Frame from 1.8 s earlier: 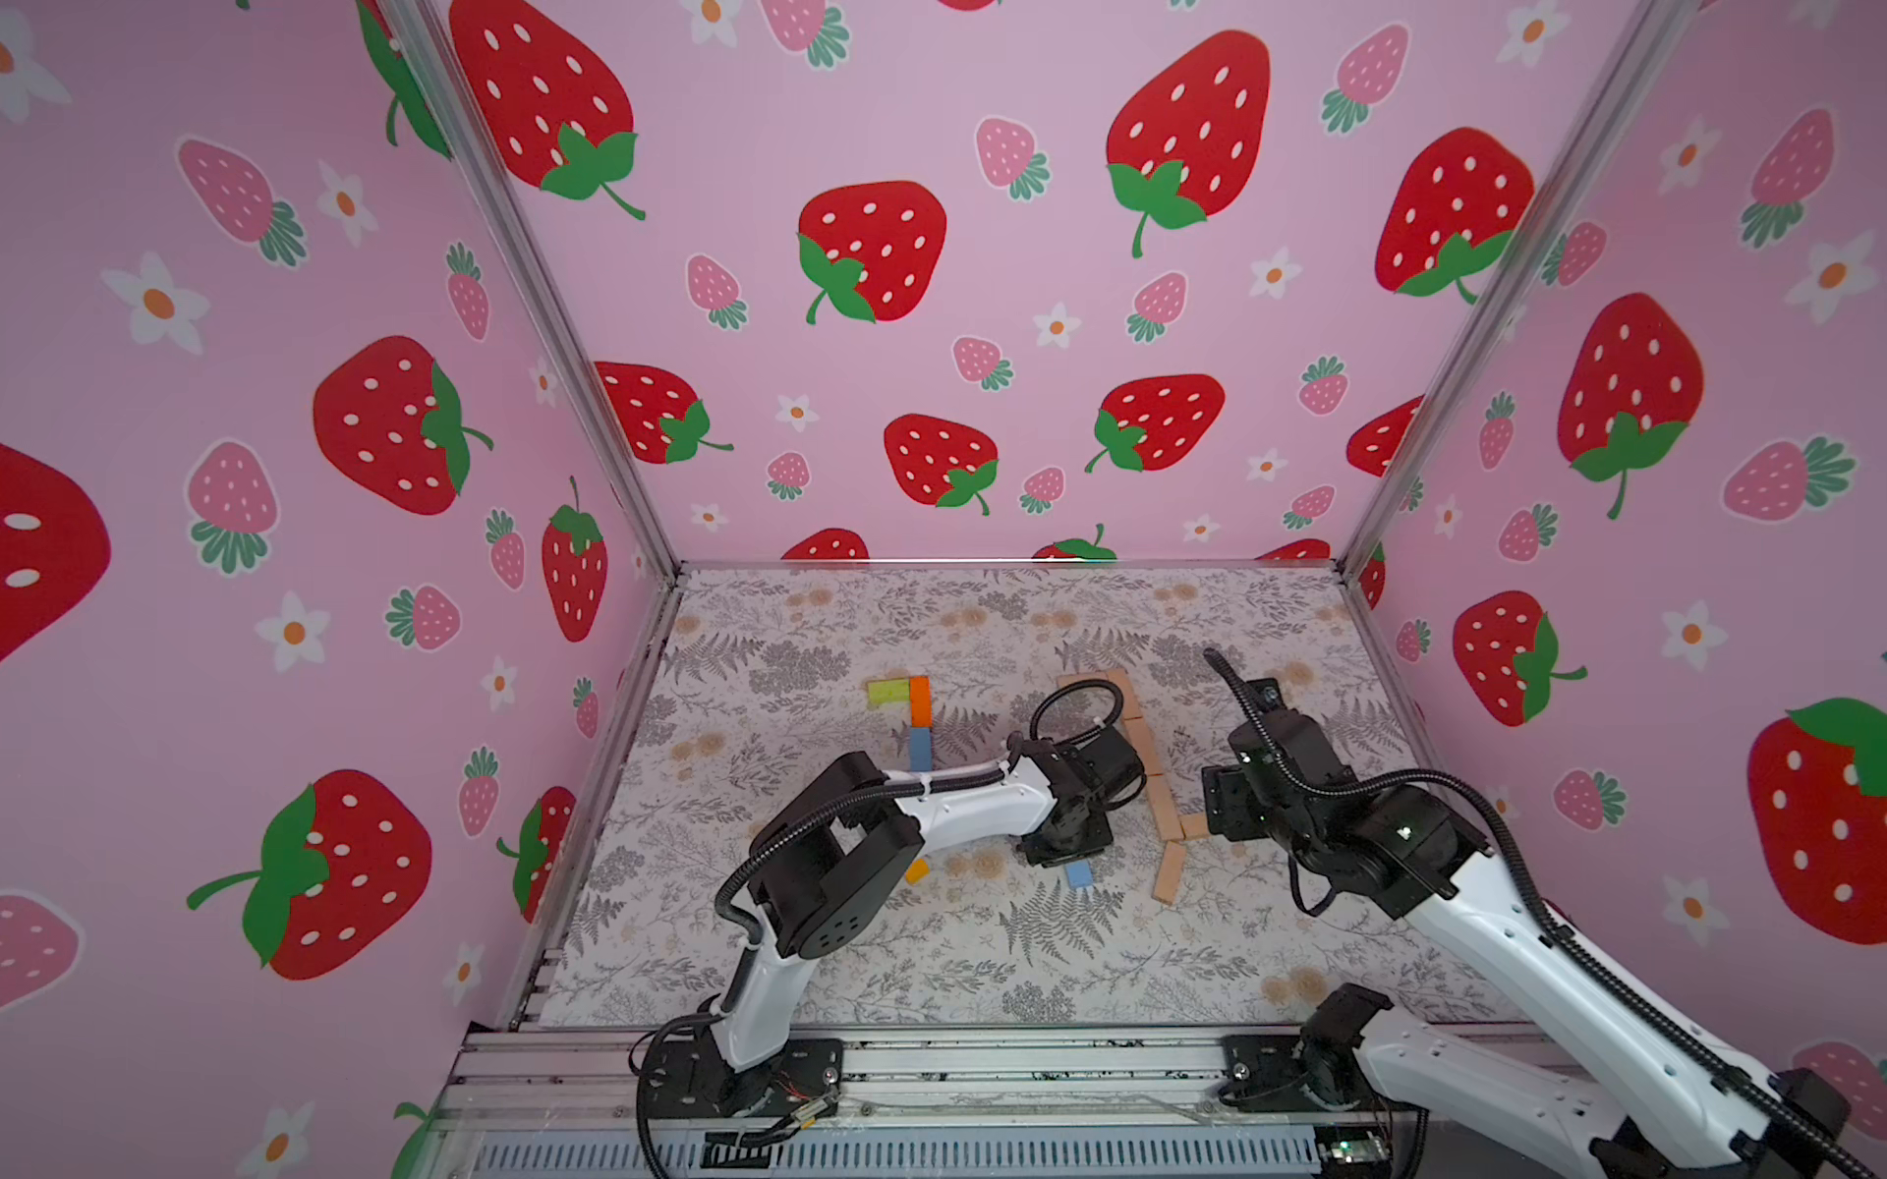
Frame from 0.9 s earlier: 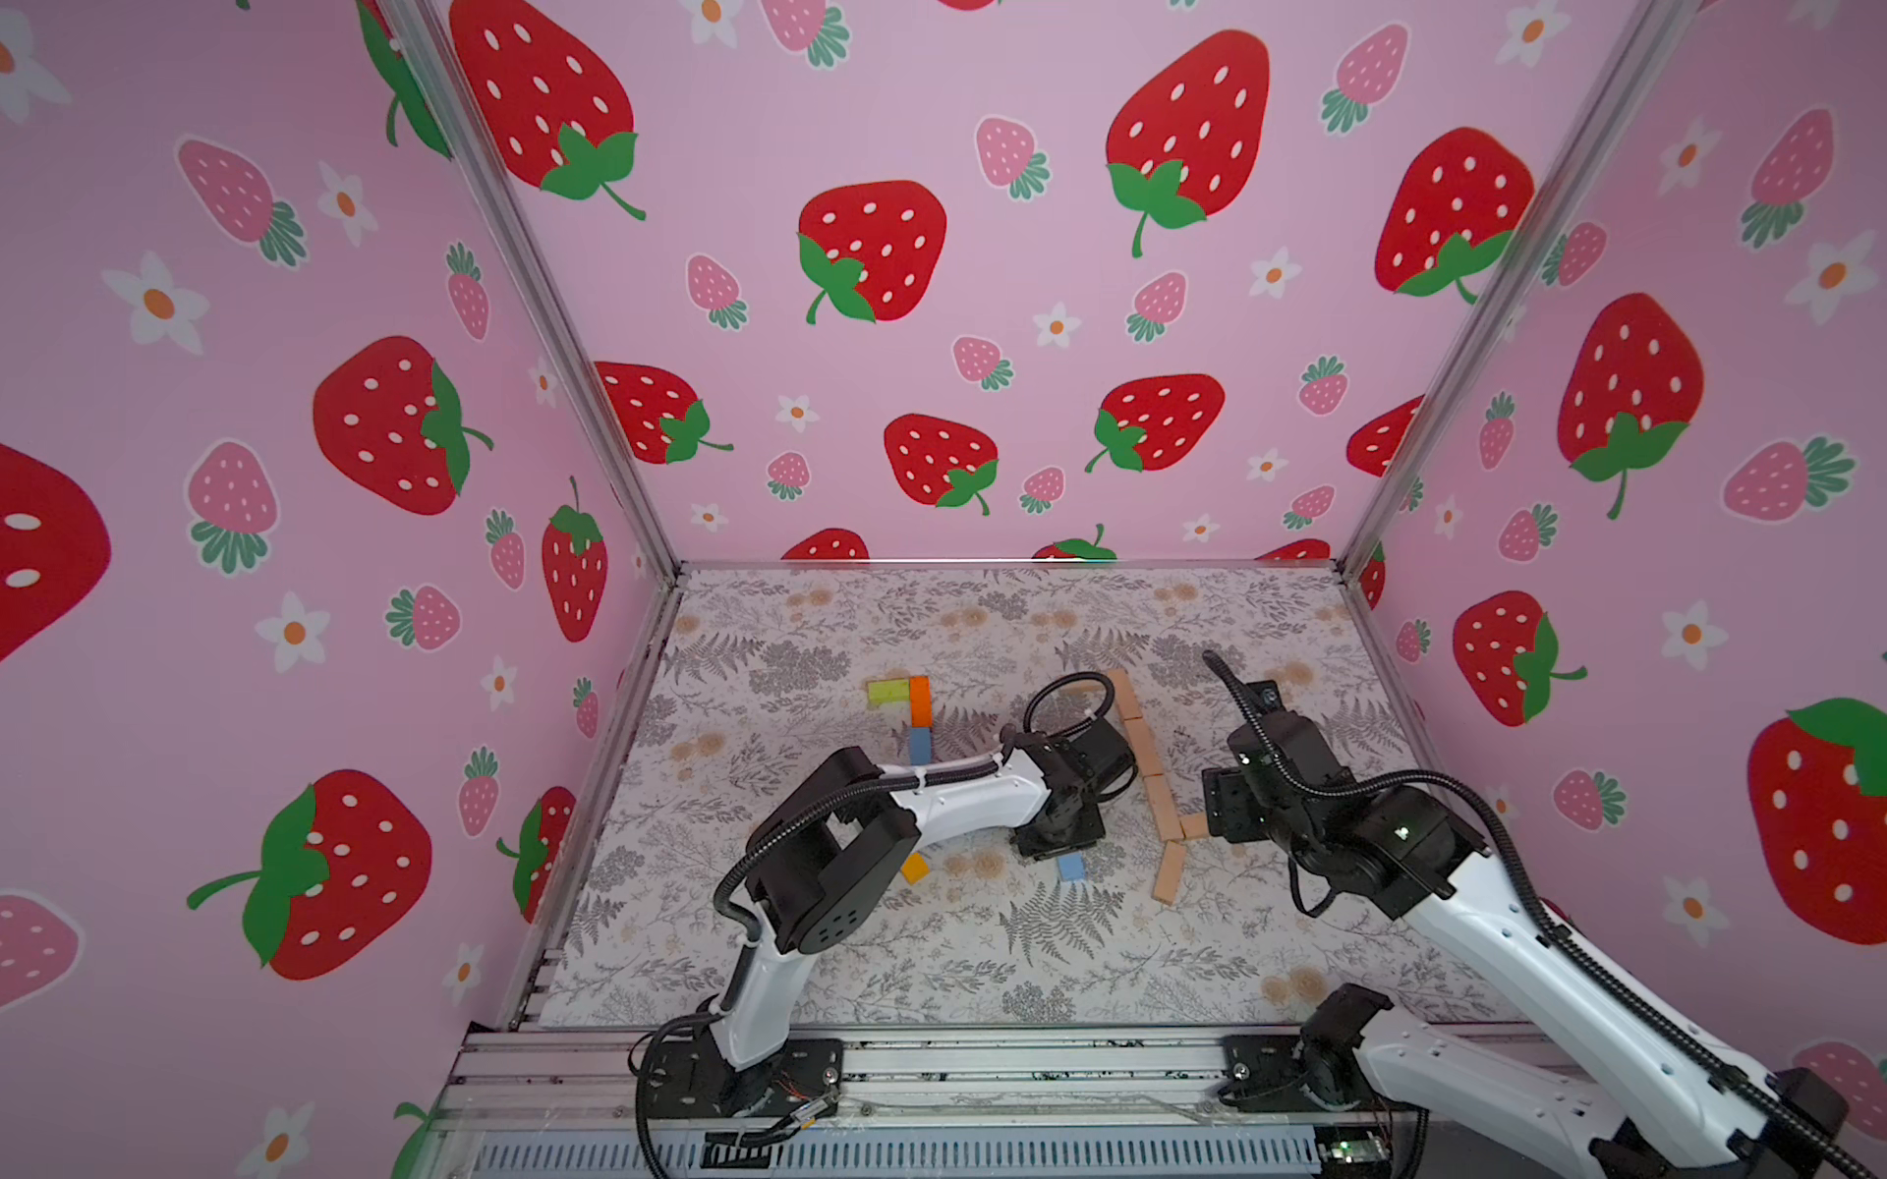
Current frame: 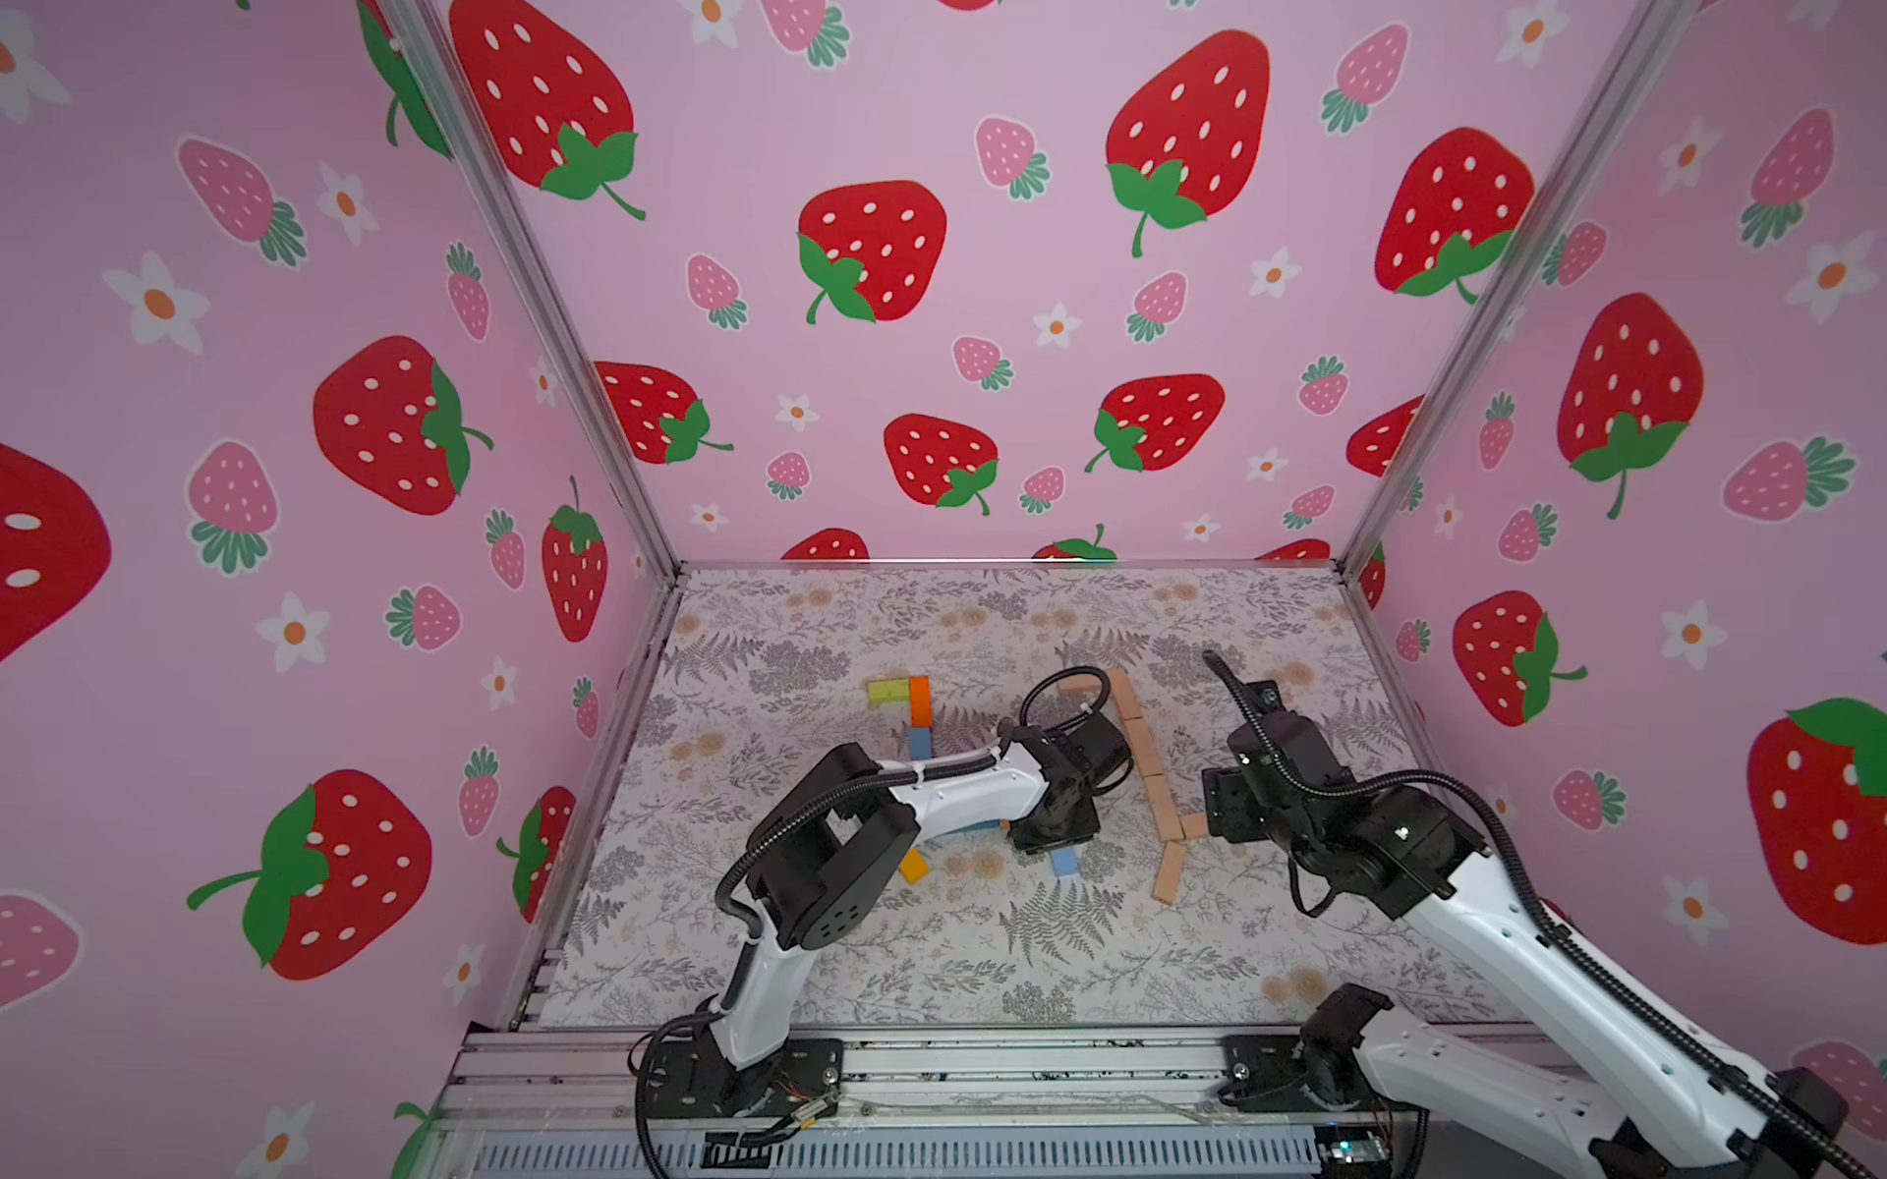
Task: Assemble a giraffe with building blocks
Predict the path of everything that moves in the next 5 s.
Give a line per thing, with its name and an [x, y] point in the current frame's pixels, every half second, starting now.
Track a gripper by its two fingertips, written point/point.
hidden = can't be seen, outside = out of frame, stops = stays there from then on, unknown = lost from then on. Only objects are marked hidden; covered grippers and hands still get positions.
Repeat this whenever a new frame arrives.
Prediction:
robot's left gripper: [1045, 839]/[1073, 832] [1046, 837]/[1077, 830] [1054, 831]/[1097, 822] [935, 810]/[981, 793] [861, 819]/[906, 797] [857, 816]/[901, 795] [856, 815]/[898, 796] [853, 815]/[895, 795] [849, 819]/[896, 798] [868, 882]/[910, 863] [883, 893]/[927, 877]
robot's right gripper: [1210, 782]/[1277, 774] [1211, 782]/[1277, 774] [1189, 791]/[1249, 784] [1086, 850]/[1138, 837] [1034, 868]/[1083, 857] [1046, 867]/[1079, 860] [1055, 859]/[1077, 855] [1052, 859]/[1079, 853] [1044, 849]/[1083, 840] [1082, 797]/[1126, 790] [1092, 812]/[1136, 804]

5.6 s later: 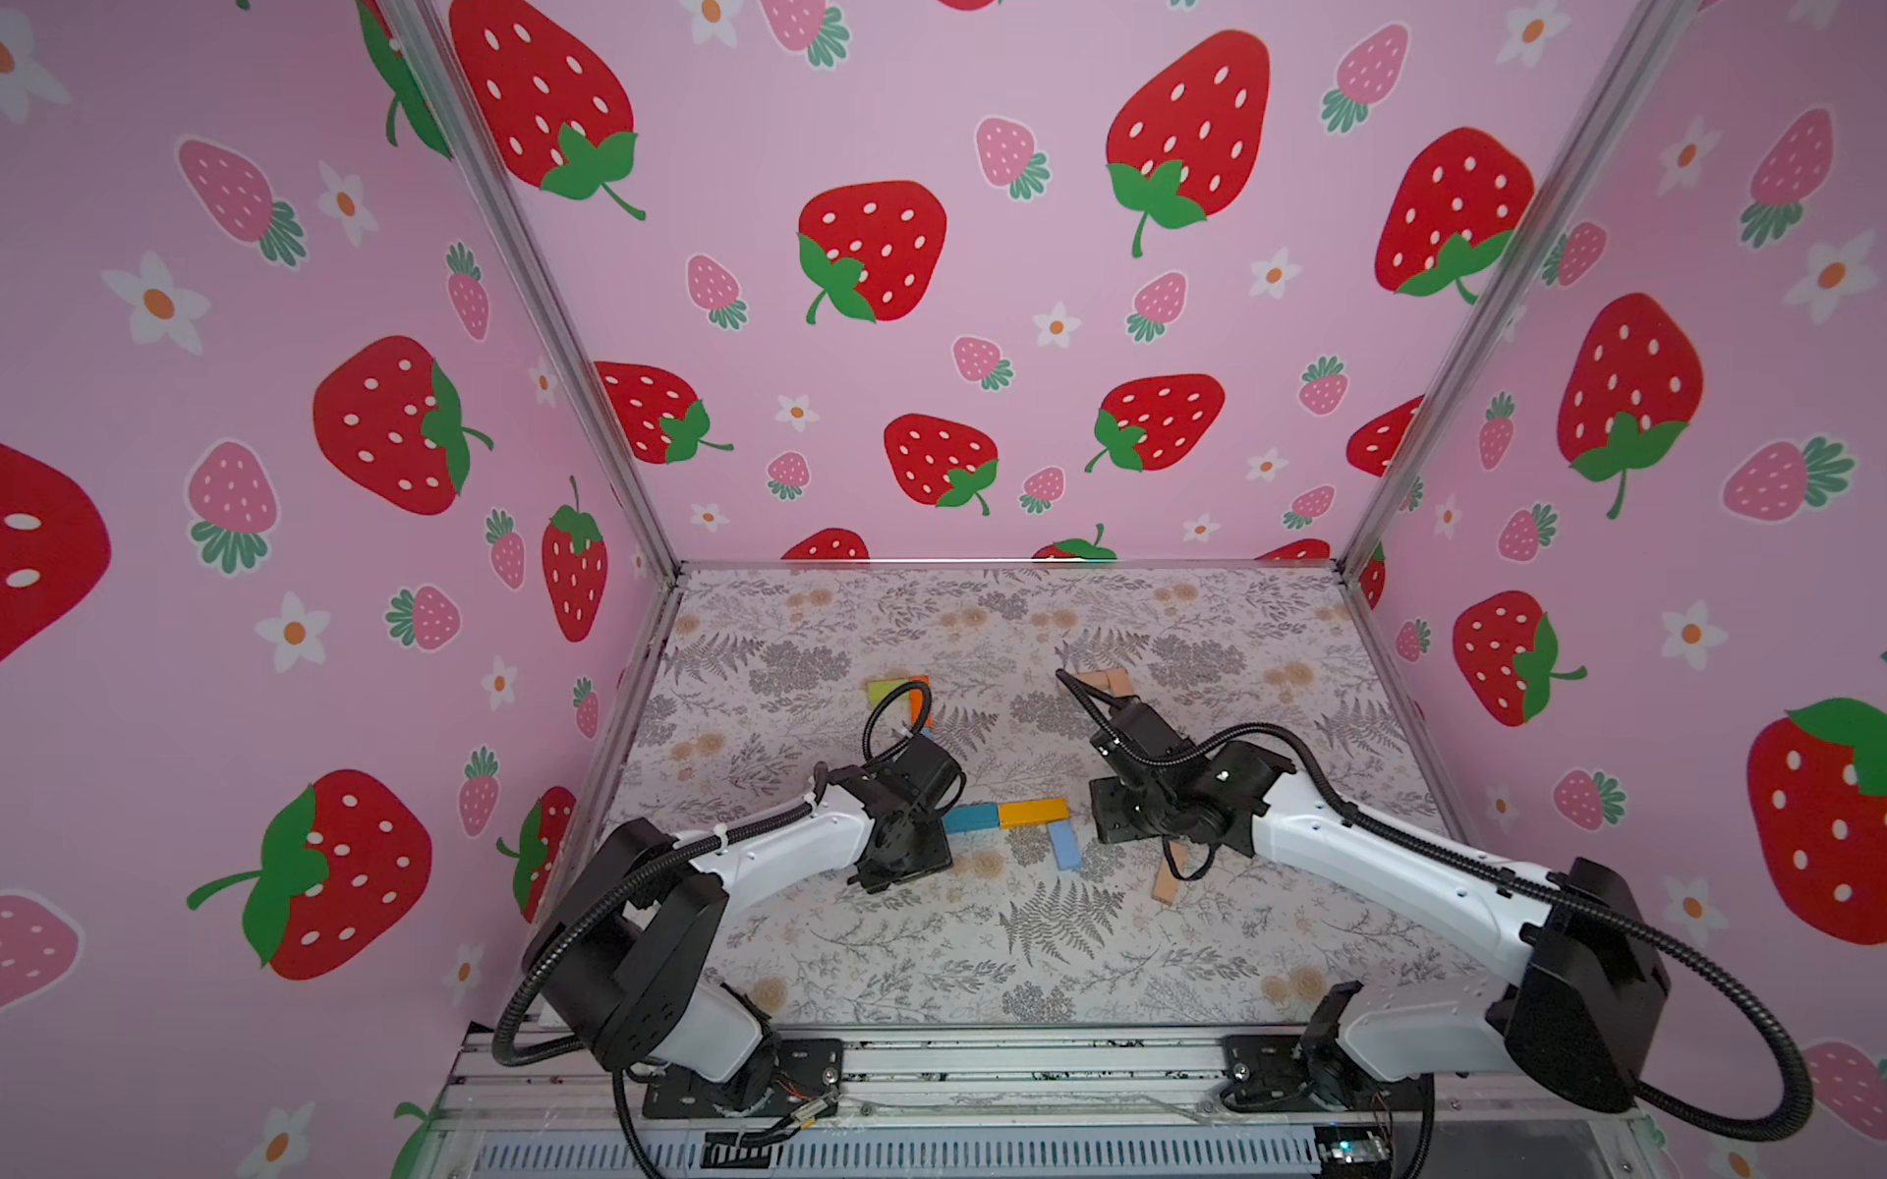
robot's left gripper: [894, 872]/[937, 858] [897, 868]/[921, 860] [878, 870]/[882, 868] [876, 887]/[878, 887] [861, 890]/[928, 872] [885, 868]/[928, 857] [889, 867]/[912, 862] [895, 896]/[918, 894] [915, 886]/[938, 886] stops

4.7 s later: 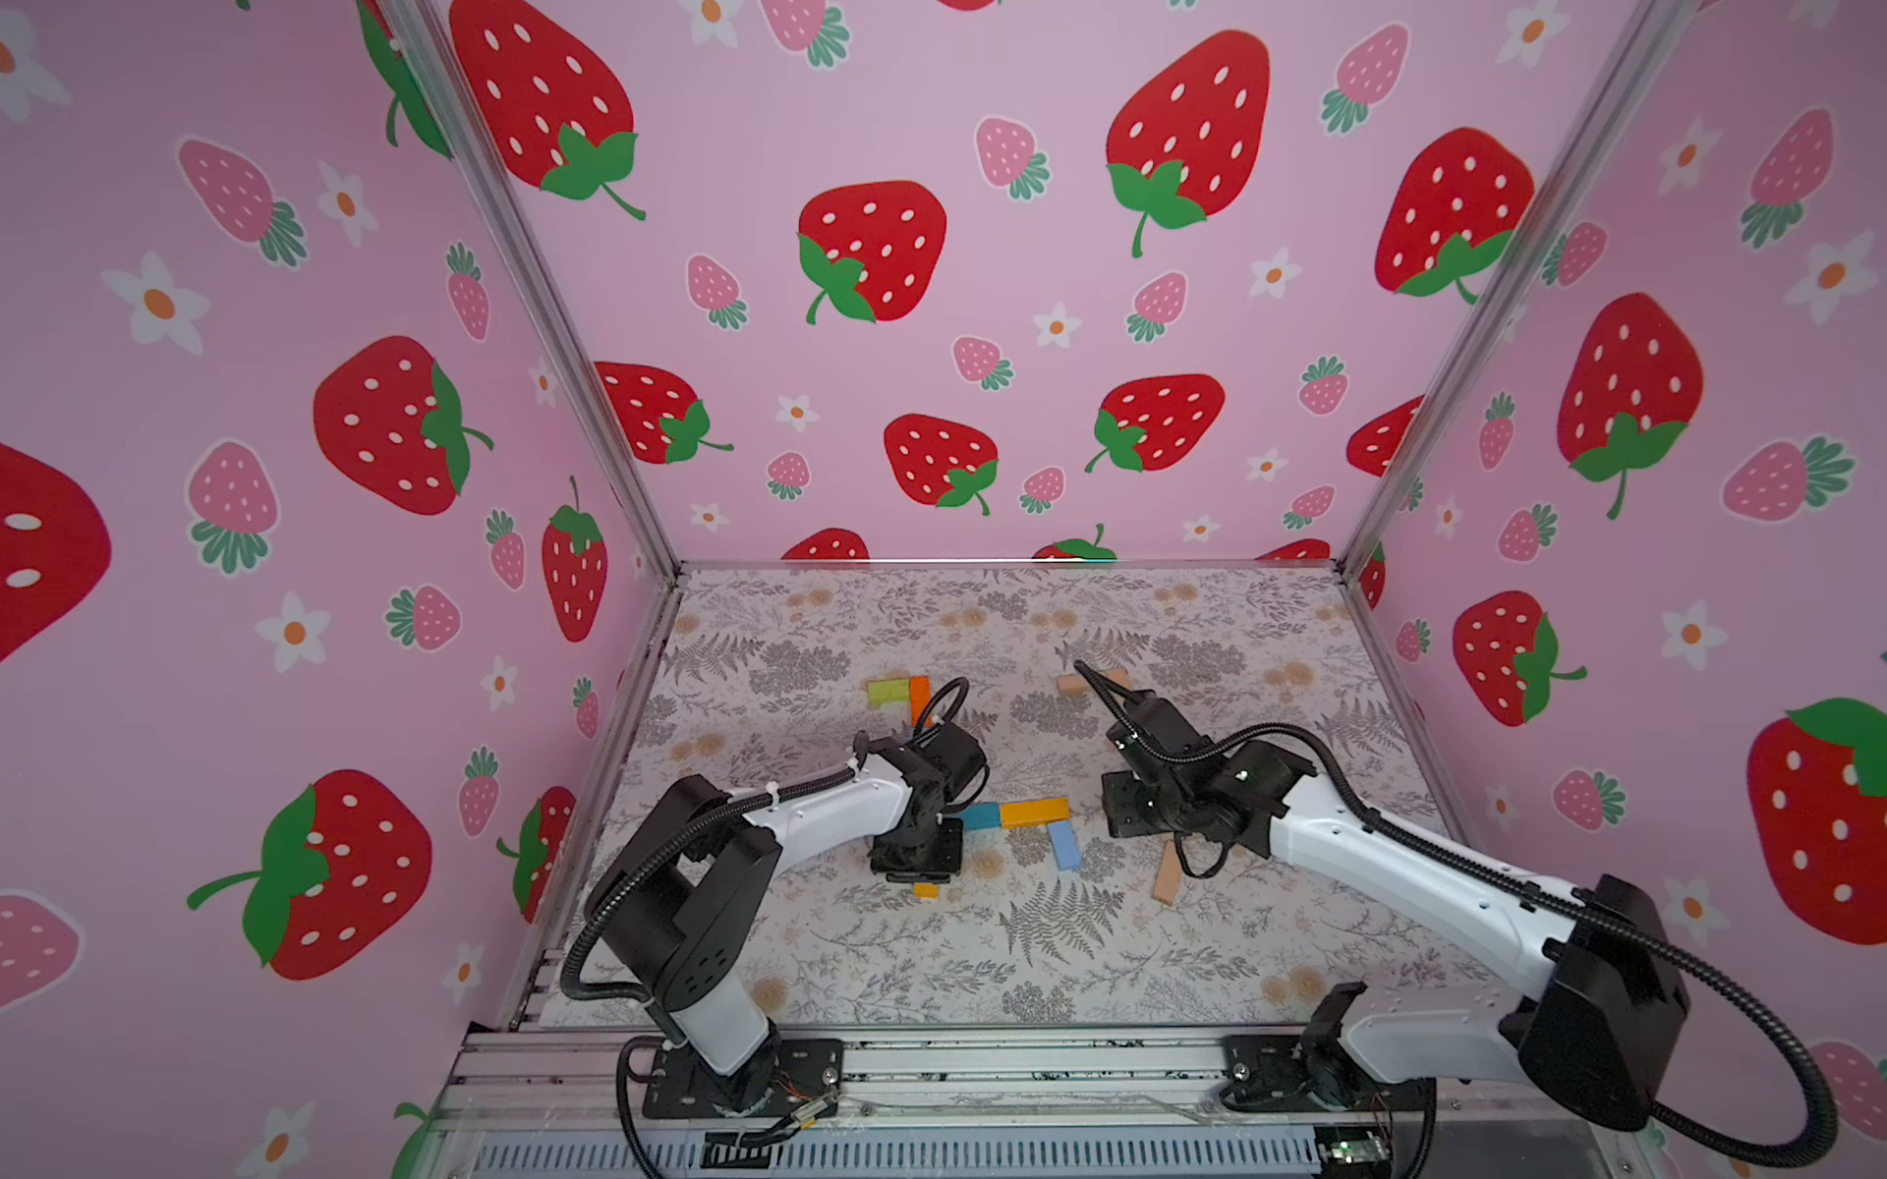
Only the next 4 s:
robot's left gripper: [916, 878]/[939, 878] [916, 876]/[938, 876] [913, 874]/[939, 874] [907, 853]/[955, 853] [848, 763]/[910, 753] [667, 783]/[732, 738] [659, 794]/[723, 745] [687, 791]/[755, 758] [730, 745]/[798, 729]
robot's right gripper: [1106, 801]/[1150, 796] [1106, 801]/[1150, 796] [1105, 801]/[1150, 796] [1105, 801]/[1150, 796] [1118, 782]/[1166, 778] [1252, 719]/[1324, 723] [1294, 751]/[1366, 763] [1270, 740]/[1340, 747] [1264, 729]/[1339, 735]

